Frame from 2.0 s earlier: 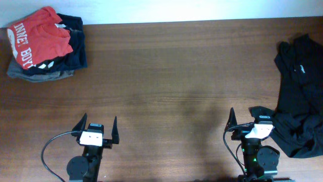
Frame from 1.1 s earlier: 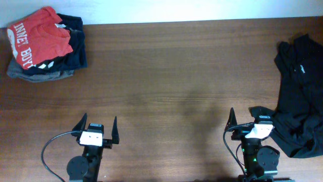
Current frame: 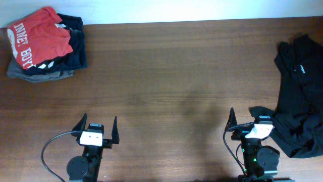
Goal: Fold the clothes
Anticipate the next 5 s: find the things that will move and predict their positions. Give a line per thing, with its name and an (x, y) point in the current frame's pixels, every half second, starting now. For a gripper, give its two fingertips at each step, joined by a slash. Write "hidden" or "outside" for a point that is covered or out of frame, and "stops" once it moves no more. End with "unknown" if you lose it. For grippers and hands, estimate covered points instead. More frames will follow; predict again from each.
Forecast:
black t-shirt: (301, 101) (301, 101) (301, 101) (301, 101) (301, 101) (301, 101) (301, 101) (301, 101) (301, 101) (298, 100) (277, 94)
robot's right gripper: (233, 109)/(259, 110) (227, 107)/(254, 104) (222, 113)/(249, 101) (247, 66)/(280, 67) (272, 33)/(301, 39) (284, 55)/(308, 63) (296, 67)/(316, 74) (294, 75)/(314, 80) (300, 78)/(304, 79) (294, 78)/(295, 78) (243, 56)/(243, 56)

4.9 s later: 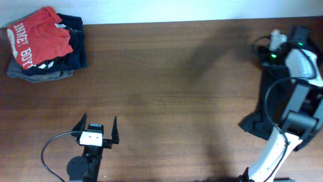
black t-shirt: (287, 98) (238, 81) (184, 85) (180, 86) (178, 86) (178, 86) (178, 86) (178, 86) (178, 86) (179, 86) (194, 82)
robot's right gripper: (256, 58)/(256, 58) (189, 61)/(189, 61) (142, 95)/(142, 94) (157, 71)/(177, 63) (200, 61)/(222, 63) (222, 85)/(249, 93) (206, 124)/(228, 135) (202, 131)/(223, 143) (207, 134)/(212, 138) (217, 133)/(217, 134) (272, 97)/(272, 97)

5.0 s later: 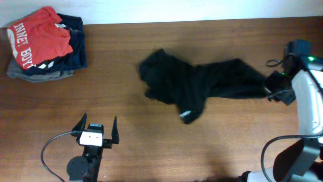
black t-shirt: (194, 82) (201, 84) stops
robot's left gripper: (86, 114)/(114, 117) (86, 114)/(114, 117) (86, 114)/(114, 117) (89, 107)/(119, 115) (116, 73)/(138, 92) (167, 83)/(184, 96) (178, 93)/(197, 102) (179, 93)/(202, 96) (180, 107)/(202, 106) (182, 111)/(204, 109) (190, 110)/(204, 108)
robot's right gripper: (272, 97)/(272, 97) (266, 101)/(266, 101) (266, 99)/(267, 99) stops

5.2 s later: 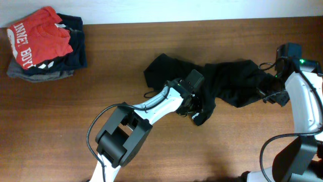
black t-shirt: (202, 84) (202, 83) (203, 83) (193, 89) (184, 85) (176, 81) (180, 80) stops
robot's left gripper: (193, 110)/(201, 109) (197, 104)/(197, 104) (179, 76)/(179, 76) (150, 55)/(150, 55) (141, 46)/(141, 46) (136, 18)/(136, 18) (132, 27)/(155, 25) (114, 59)/(140, 60) (124, 82)/(149, 81) (122, 94)/(147, 91) (132, 105)/(153, 99)
robot's right gripper: (266, 98)/(267, 99) (266, 98)/(267, 99) (266, 102)/(266, 103) (272, 99)/(272, 99) (265, 102)/(265, 102) (264, 100)/(264, 100) (256, 104)/(256, 104) (256, 101)/(256, 101) (256, 101)/(257, 101) (255, 100)/(257, 101) (255, 98)/(257, 99)

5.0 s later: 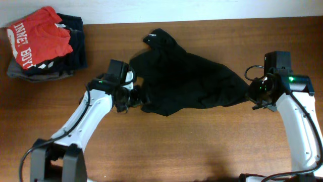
black t-shirt: (182, 79) (182, 79) (182, 79) (182, 79) (181, 80) (178, 86) (176, 96) (179, 99) (182, 102) stops
robot's left gripper: (132, 105)/(153, 99) (137, 114)/(156, 106) (141, 109)/(159, 101) (147, 106)/(154, 103) (147, 111)/(147, 110) (126, 105)/(126, 105) (118, 118)/(118, 118) (115, 117)/(115, 117) stops
robot's right gripper: (255, 98)/(257, 99) (255, 98)/(257, 99) (255, 98)/(257, 99) (255, 98)/(257, 99) (256, 98)/(256, 99) (259, 112)/(259, 112) (247, 118)/(273, 131) (244, 108)/(270, 121) (213, 106)/(232, 110) (207, 121)/(228, 120) (207, 108)/(227, 107)

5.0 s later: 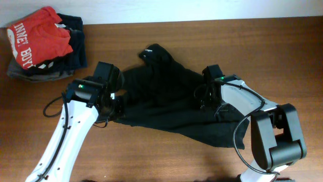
robot's left gripper: (114, 115)/(114, 115) (114, 115)/(114, 115) (112, 116)/(112, 116) (112, 116)/(112, 116) (107, 114)/(117, 112) (101, 115)/(124, 110) (107, 125)/(129, 119) (111, 137)/(134, 128) (112, 141)/(135, 131) (114, 141)/(133, 134) (117, 144)/(135, 135)
robot's right gripper: (207, 108)/(227, 107) (218, 103)/(226, 103) (240, 83)/(243, 84) (263, 79)/(285, 89) (253, 92)/(276, 103) (243, 107)/(267, 122) (230, 120)/(252, 134) (226, 121)/(242, 132) (224, 126)/(240, 136) (229, 129)/(239, 136) (229, 129)/(239, 135)

